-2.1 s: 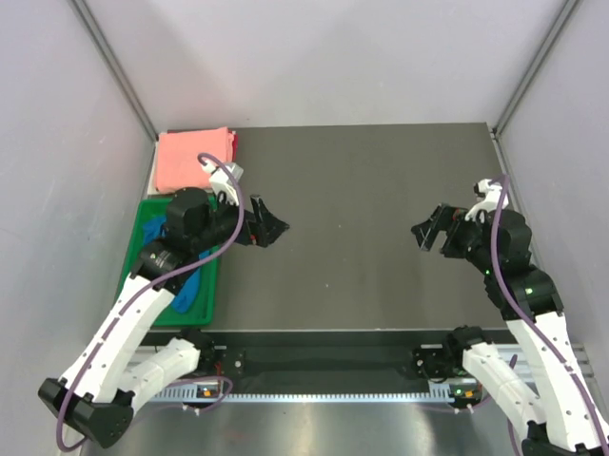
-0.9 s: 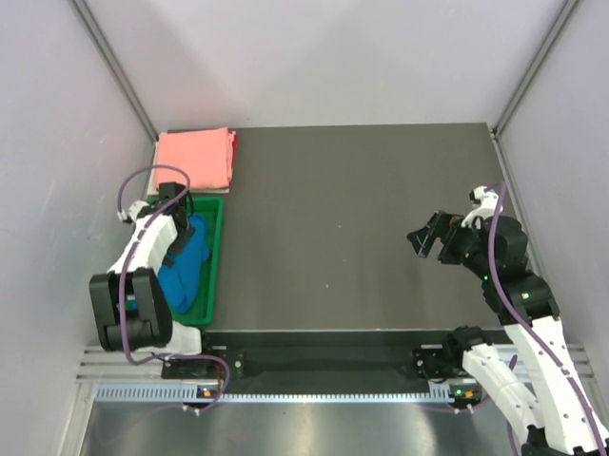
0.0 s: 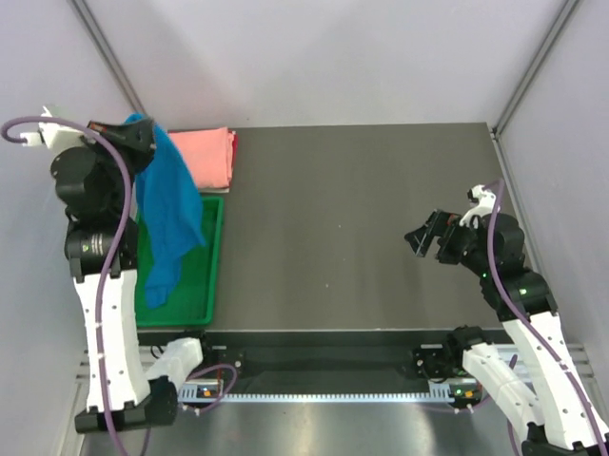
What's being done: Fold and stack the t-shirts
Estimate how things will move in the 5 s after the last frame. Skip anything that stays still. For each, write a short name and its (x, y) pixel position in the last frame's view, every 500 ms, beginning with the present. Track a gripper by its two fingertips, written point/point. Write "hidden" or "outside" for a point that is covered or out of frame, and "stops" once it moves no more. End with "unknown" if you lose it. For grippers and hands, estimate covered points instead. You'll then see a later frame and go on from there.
blue t-shirt: (167, 209) (289, 245) (340, 200) (391, 210) (347, 246) (349, 247) (357, 243) (421, 247) (409, 253) (409, 253) (415, 250)
robot's left gripper: (154, 119)/(154, 119) (327, 177)/(327, 177) (397, 103)/(397, 103) (307, 163)/(307, 163) (266, 230)/(282, 225) (277, 244)/(291, 242) (297, 218)/(297, 218) (293, 205)/(298, 204) (374, 265)/(392, 274) (411, 266)/(423, 273) (396, 263)/(396, 263)
robot's right gripper: (408, 234)/(439, 239) (407, 232)/(436, 240) (409, 231)/(438, 240) (414, 226)/(444, 236) (413, 235)/(436, 250) (395, 245)/(413, 255) (432, 200)/(432, 200) (469, 189)/(469, 189) (444, 209)/(444, 209) (438, 201)/(438, 201) (475, 187)/(475, 187)

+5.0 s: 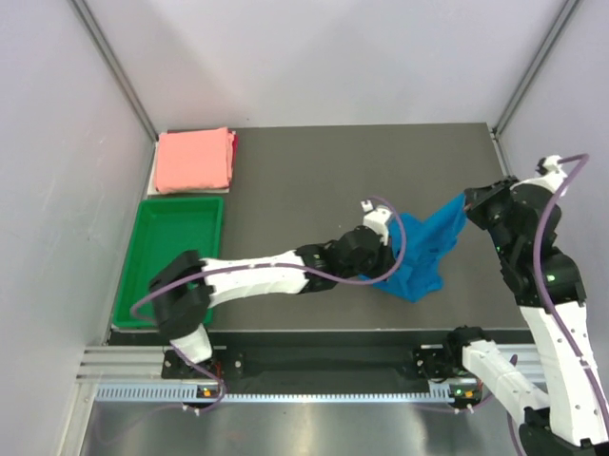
blue t-shirt: (414, 250) (421, 257) (405, 249) (376, 197) (364, 192) (352, 233) stops
robot's left gripper: (398, 267)/(398, 267) (333, 245)/(333, 245) (275, 222)/(275, 222) (256, 138)/(256, 138) (254, 252)/(256, 251) (258, 232)/(270, 226) (291, 175)/(302, 170) (288, 203)/(297, 200) stops
robot's right gripper: (470, 189)/(470, 189) (534, 163)/(534, 163) (494, 155)/(494, 155) (510, 79)/(510, 79) (471, 186)/(471, 186) (452, 232)/(452, 232) (441, 203)/(442, 203) (457, 184)/(467, 196) (460, 220)/(467, 228) (456, 224)/(461, 229) (450, 225)/(455, 230)

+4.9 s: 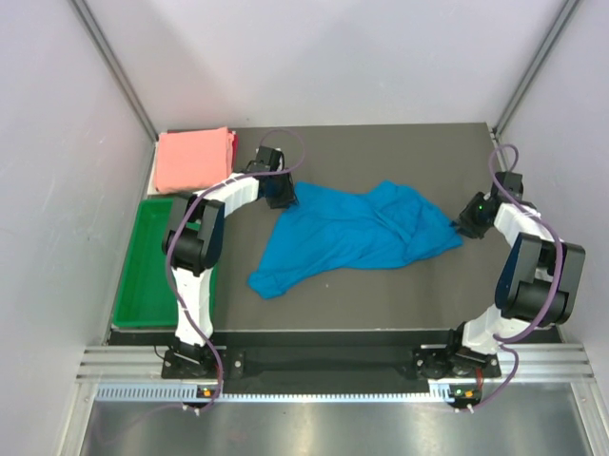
robot's left gripper: (290, 207)/(298, 205) (289, 207)/(297, 205) (289, 207)/(297, 205) (287, 209)/(295, 206) (286, 209)/(294, 207) (285, 210)/(294, 207) (285, 210)/(293, 207) (274, 224)/(282, 222) (281, 235)/(290, 234) (285, 191)/(296, 190) (292, 187)/(303, 190)
robot's right gripper: (451, 225)/(457, 230) (448, 229)/(453, 233) (450, 232)/(456, 237) (450, 233)/(457, 238) (452, 233)/(459, 238) (450, 233)/(456, 237) (451, 234)/(452, 235) (460, 226)/(460, 226) (467, 204)/(467, 204) (455, 210)/(455, 210) (447, 208)/(447, 208)

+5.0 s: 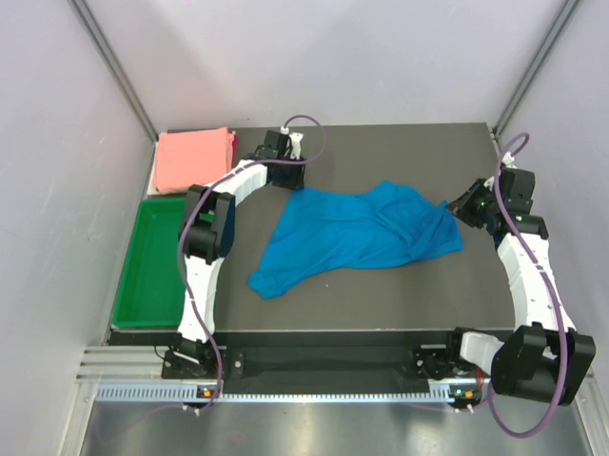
blue t-shirt: (352, 233) (352, 233) (352, 233) (350, 213) (356, 171) (384, 243) (378, 252) (404, 167) (423, 160) (419, 253) (375, 249)
robot's left gripper: (292, 186)/(303, 188) (293, 188)/(302, 190) (298, 189)/(300, 189) (288, 145)/(288, 145) (193, 111)/(193, 111) (190, 146)/(190, 146) (260, 146)/(260, 146) (262, 91)/(262, 91) (234, 126)/(234, 126) (225, 124)/(225, 124) (269, 154)/(269, 154)
robot's right gripper: (447, 207)/(447, 207) (447, 207)/(447, 207) (447, 206)/(447, 206) (487, 148)/(487, 148) (579, 118)/(579, 118) outside (529, 106)/(529, 106) (552, 44)/(552, 44) outside outside (492, 124)/(492, 124)

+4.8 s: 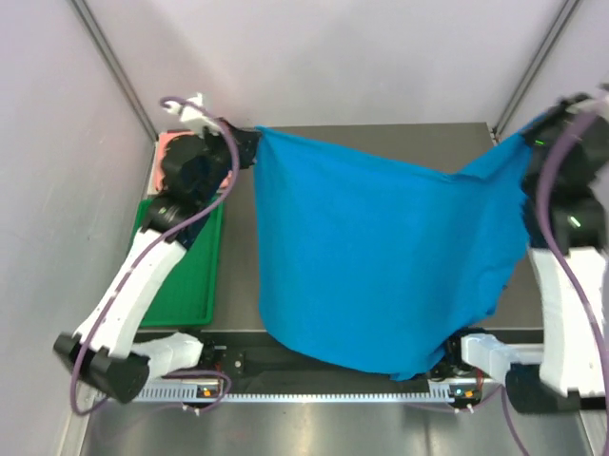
blue t-shirt: (383, 249) (359, 249) (364, 226) (364, 223) (364, 222) (365, 228) (365, 231) (366, 235) stops
robot's left gripper: (260, 132)/(260, 132) (266, 170)/(266, 170) (268, 149)/(268, 149) (263, 150)/(263, 150) (264, 152)/(264, 152) (263, 164)/(263, 164) (260, 168)/(260, 168) (261, 188)/(261, 188) (262, 192)/(262, 192) (260, 195)/(260, 195) (258, 198)/(261, 198)
robot's right gripper: (552, 108)/(552, 108) (433, 131)/(433, 131) (438, 102)/(438, 102) (432, 112)/(432, 112) (449, 138)/(449, 138) (462, 149)/(462, 149) (467, 160)/(467, 160) (468, 185)/(468, 185) (468, 194)/(468, 194) (473, 203)/(473, 203) (473, 209)/(474, 211)

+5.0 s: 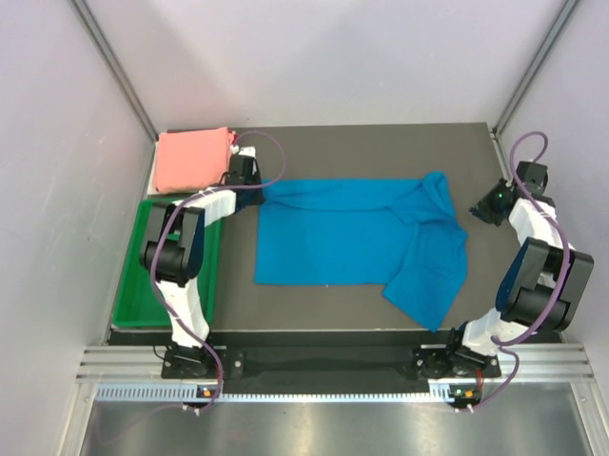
robot's left gripper: (256, 198)/(261, 198) (260, 191)/(272, 189) (269, 202)/(278, 200) (266, 204)/(276, 202) (263, 203)/(273, 201) (262, 198)/(272, 196) (260, 197)/(270, 195) (262, 200)/(272, 198) (262, 208)/(273, 206) (272, 193)/(284, 190) (278, 201)/(288, 199)
robot's right gripper: (472, 210)/(475, 213) (467, 212)/(472, 217) (437, 216)/(442, 221) (440, 218)/(447, 226) (444, 225)/(450, 232) (455, 224)/(455, 224) (457, 217)/(457, 217) (456, 219)/(456, 219) (456, 220)/(456, 220) (437, 200)/(444, 202) (421, 191)/(443, 186)

